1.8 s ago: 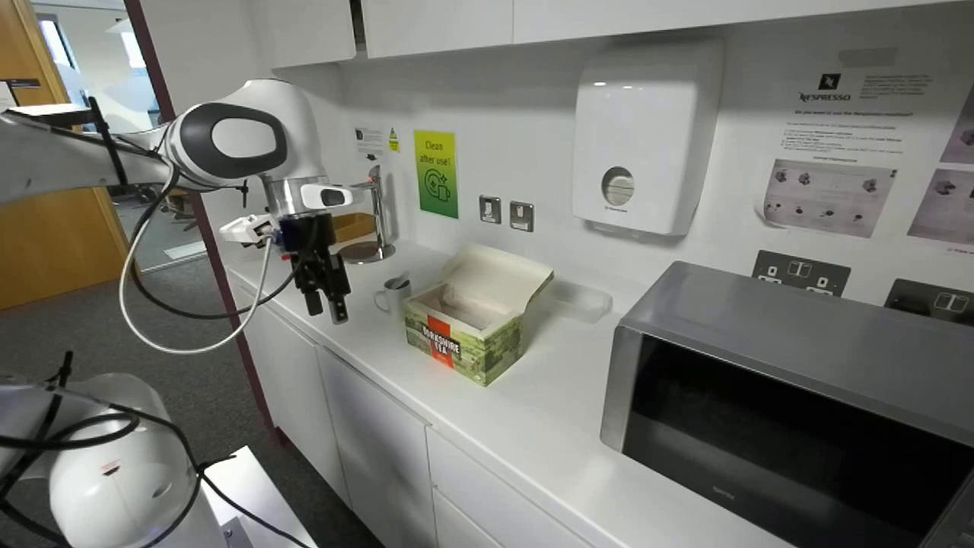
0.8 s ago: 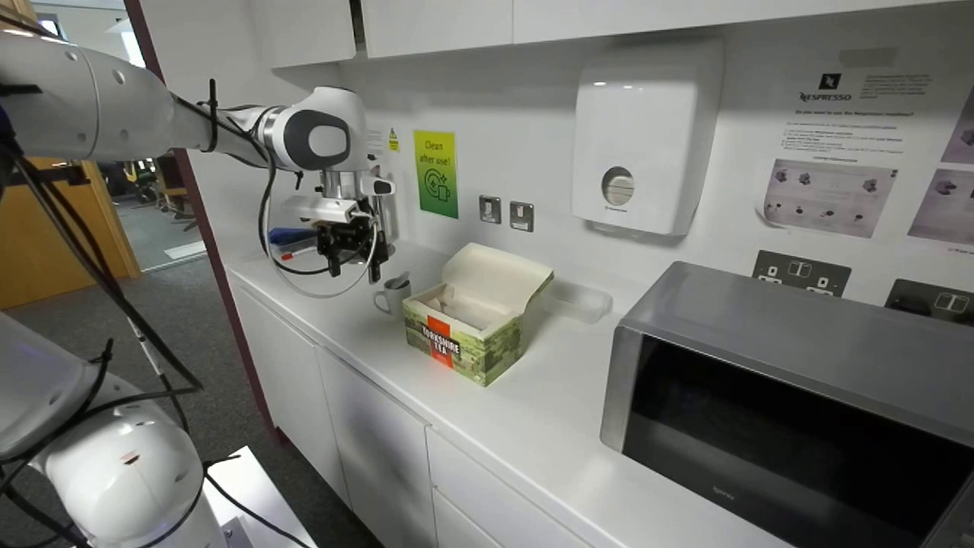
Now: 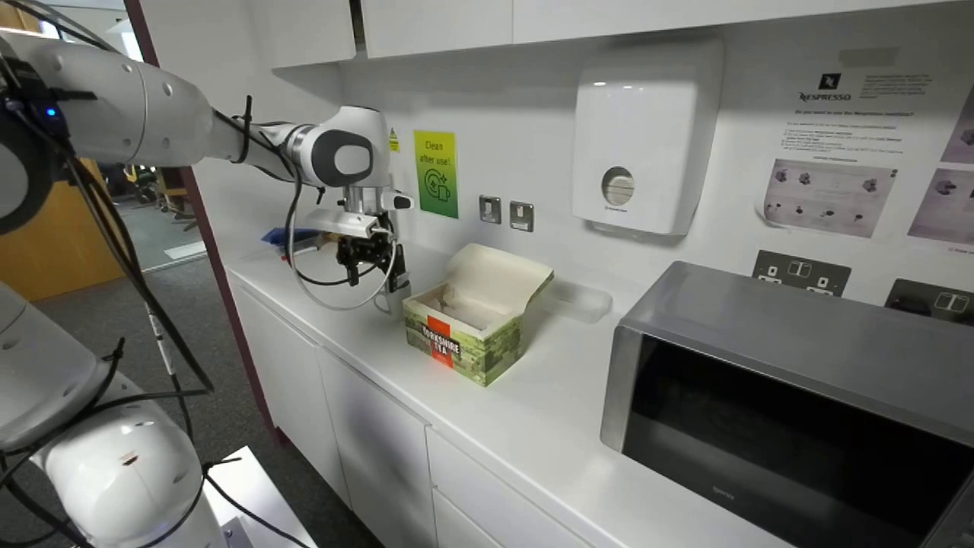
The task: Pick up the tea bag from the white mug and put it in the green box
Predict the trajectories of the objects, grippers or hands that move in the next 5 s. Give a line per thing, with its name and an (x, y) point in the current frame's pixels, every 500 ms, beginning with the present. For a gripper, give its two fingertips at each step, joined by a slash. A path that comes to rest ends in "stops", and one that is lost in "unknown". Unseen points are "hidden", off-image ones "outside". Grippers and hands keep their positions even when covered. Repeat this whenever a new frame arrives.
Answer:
gripper: (391, 294)/(356, 286) (402, 277)/(370, 266) (404, 275)/(373, 263) (405, 279)/(375, 266) (411, 284)/(381, 270) (413, 284)/(384, 270) (407, 279)/(378, 266) (401, 279)/(381, 270) (410, 276)/(381, 263) (413, 277)/(384, 264) (415, 282)/(387, 268)

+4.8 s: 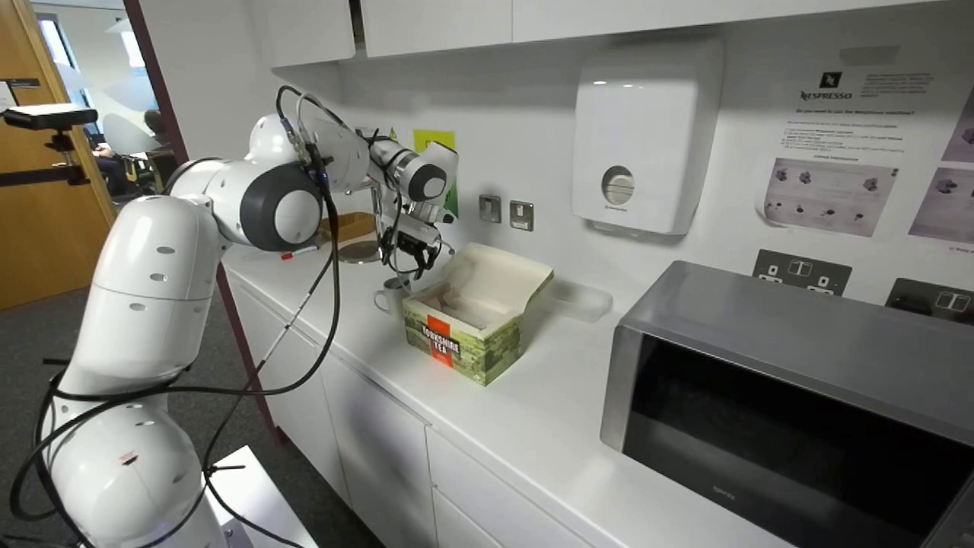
tea bag: (400, 283) (400, 283) (400, 283) (397, 281) (390, 260) (400, 245) (427, 254) (447, 276) (454, 301) (457, 311) (458, 310)
gripper: (415, 281)/(386, 267) (413, 281)/(390, 270) (405, 278)/(399, 276) (402, 275)/(401, 275) (391, 250)/(391, 250) (401, 232)/(401, 232) (432, 241)/(432, 241) (456, 269)/(456, 269) (459, 295)/(459, 295) (459, 306)/(459, 306) (461, 307)/(460, 307)

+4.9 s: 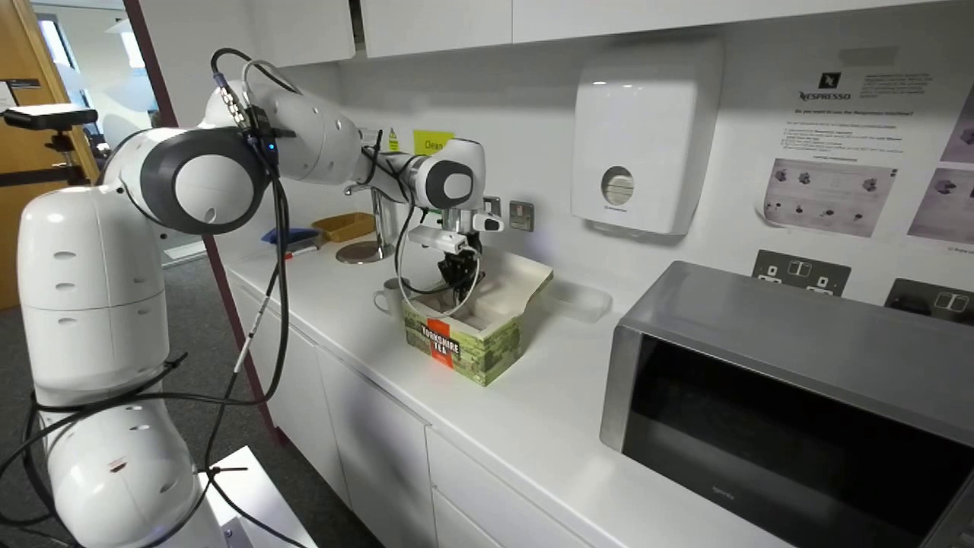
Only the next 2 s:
gripper: (460, 308)/(460, 307) (462, 302)/(462, 302) (465, 301)/(461, 300) (470, 293)/(452, 286) (435, 239)/(407, 235)

